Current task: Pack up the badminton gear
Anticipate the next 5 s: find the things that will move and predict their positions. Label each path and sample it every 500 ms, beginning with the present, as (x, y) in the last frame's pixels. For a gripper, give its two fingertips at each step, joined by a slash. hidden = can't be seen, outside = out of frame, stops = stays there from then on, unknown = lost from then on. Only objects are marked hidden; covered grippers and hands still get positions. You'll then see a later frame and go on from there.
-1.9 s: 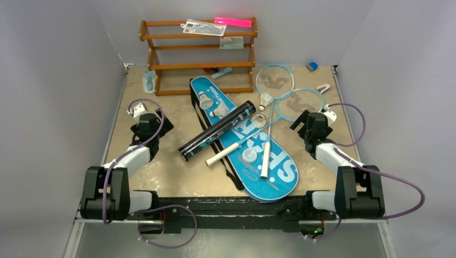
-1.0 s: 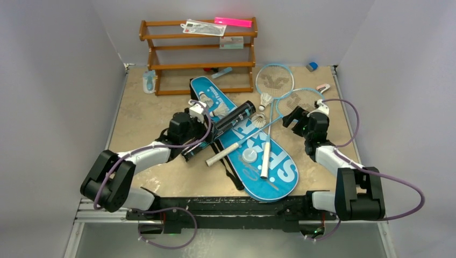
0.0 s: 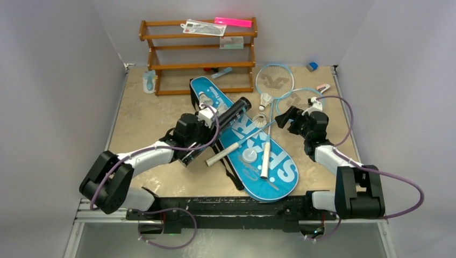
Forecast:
black shuttlecock tube: (215, 132) (224, 133) (226, 136) (229, 140) (230, 138) (226, 135) (221, 134) (215, 138) (212, 143) (209, 149) (206, 154)
white feather shuttlecock: (220, 110) (216, 118) (218, 121) (221, 124) stops
robot's left gripper: (209, 127)/(219, 134) (218, 129)/(227, 139) (224, 132)/(230, 143) (225, 134)/(231, 145) (221, 129)/(230, 144) (203, 110)/(220, 123) (193, 96)/(213, 107) (205, 115)/(219, 133) (207, 118)/(219, 138) (214, 126)/(223, 142) (216, 131)/(222, 146)
robot's right gripper: (276, 117)/(290, 122) (265, 111)/(275, 112) (266, 108)/(273, 108) (264, 116)/(268, 116) (264, 118)/(264, 118) (259, 114)/(259, 114) (249, 114)/(249, 114) (235, 121)/(235, 121) (221, 123)/(221, 123) (219, 124)/(219, 124) (220, 127)/(227, 120)

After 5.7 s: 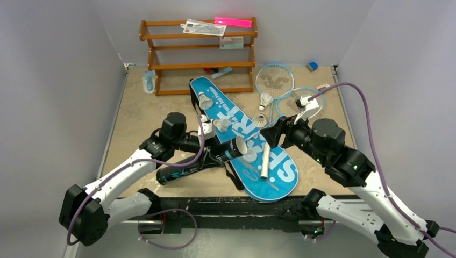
black shuttlecock tube: (202, 161) (203, 161) (203, 161) (203, 159) (204, 158) (202, 155) (201, 153) (198, 146) (195, 138) (193, 120) (190, 117)
robot's left gripper: (224, 150)/(224, 164) (224, 150)/(223, 165) (224, 150)/(223, 165) (224, 149)/(223, 165) (223, 146)/(223, 162) (222, 142)/(224, 157) (218, 138)/(222, 152) (212, 132)/(218, 144) (202, 116)/(212, 123) (181, 95)/(191, 91) (177, 95)/(180, 86)
robot's right gripper: (260, 129)/(274, 124) (257, 136)/(272, 133) (255, 136)/(271, 134) (255, 115)/(269, 116) (259, 105)/(276, 109) (256, 109)/(272, 113) (260, 112)/(270, 113) (257, 118)/(268, 117) (263, 118)/(267, 118) (263, 111)/(263, 111) (257, 125)/(257, 125)

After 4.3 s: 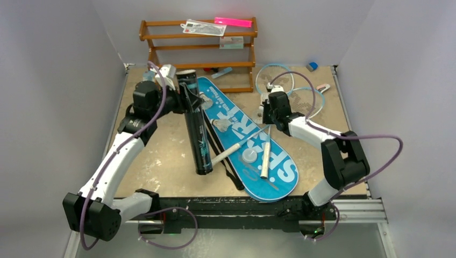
black shuttlecock tube: (195, 123) (190, 117) (190, 117) (190, 118) (190, 118) (190, 117) (190, 115) (188, 115) (183, 116) (179, 117) (177, 128)
white feather shuttlecock: (261, 118) (254, 117) (248, 134) (247, 137) (235, 137) hidden hidden hidden hidden (228, 135) (228, 135)
robot's left gripper: (191, 99)/(202, 99) (178, 98)/(182, 89) (179, 97)/(180, 87) (177, 101)/(176, 91) (173, 105)/(171, 93) (170, 104)/(167, 92) (171, 104)/(168, 92) (172, 103)/(169, 91) (157, 95)/(162, 86) (172, 94)/(187, 96) (182, 109)/(195, 119)
robot's right gripper: (264, 116)/(264, 116) (259, 116)/(259, 116) (252, 134)/(252, 134) (250, 137)/(250, 137) (242, 136)/(249, 133) (242, 146)/(248, 138) (234, 141)/(239, 133) (229, 140)/(234, 131) (236, 146)/(247, 140) (231, 132)/(246, 129) (235, 130)/(246, 133)

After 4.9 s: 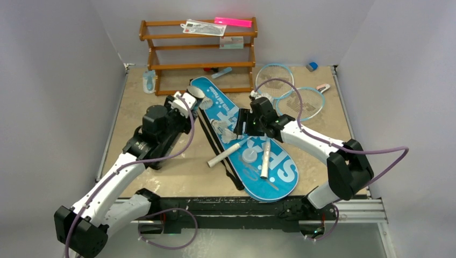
black shuttlecock tube: (176, 128) (181, 130) (185, 133) (185, 133) (185, 133) (186, 133) (186, 133) (187, 133) (187, 134) (193, 139) (195, 142)
white feather shuttlecock: (228, 135) (229, 135) (229, 135) (229, 135) (229, 134) (229, 135) (229, 135) (228, 135) (233, 126) (247, 114) (243, 116)
robot's left gripper: (180, 106)/(194, 116) (188, 114)/(200, 126) (190, 114)/(202, 127) (191, 115)/(203, 128) (192, 115)/(203, 128) (193, 115)/(204, 128) (193, 116)/(205, 129) (194, 116)/(205, 129) (195, 116)/(205, 129) (203, 121)/(212, 136) (209, 127)/(216, 143)
robot's right gripper: (234, 131)/(248, 132) (239, 130)/(246, 138) (238, 130)/(243, 140) (237, 132)/(241, 141) (239, 131)/(241, 137) (245, 118)/(250, 128) (240, 129)/(244, 138) (236, 128)/(239, 136) (242, 121)/(244, 125) (258, 101)/(262, 102) (247, 102)/(250, 100)

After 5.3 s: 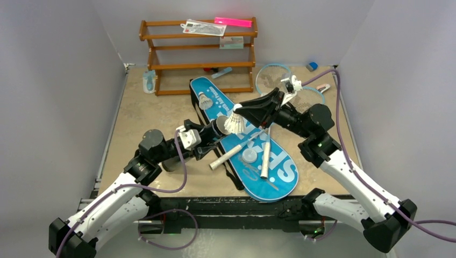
white feather shuttlecock: (235, 120) (231, 120) (228, 118) (226, 116) (225, 116) (224, 115) stops
robot's right gripper: (237, 108)/(239, 104) (231, 106)/(232, 103) (228, 104)/(230, 100) (227, 102)/(229, 98) (227, 101)/(229, 98) (227, 102)/(229, 99) (227, 100)/(229, 97) (227, 98)/(229, 96) stops

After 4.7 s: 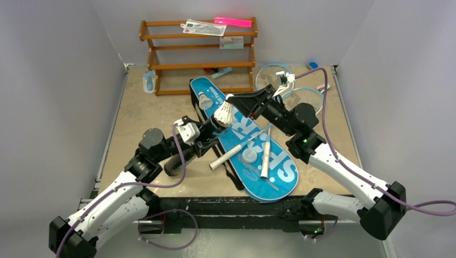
robot's right gripper: (229, 97)/(231, 95) (229, 97)/(231, 95) (229, 98)/(231, 97) (224, 100)/(227, 97) (221, 102)/(224, 99) (219, 103)/(222, 99) (218, 107)/(224, 99) (221, 110)/(232, 99) (240, 110)/(240, 110) (233, 110)/(233, 110) (229, 113)/(229, 113)

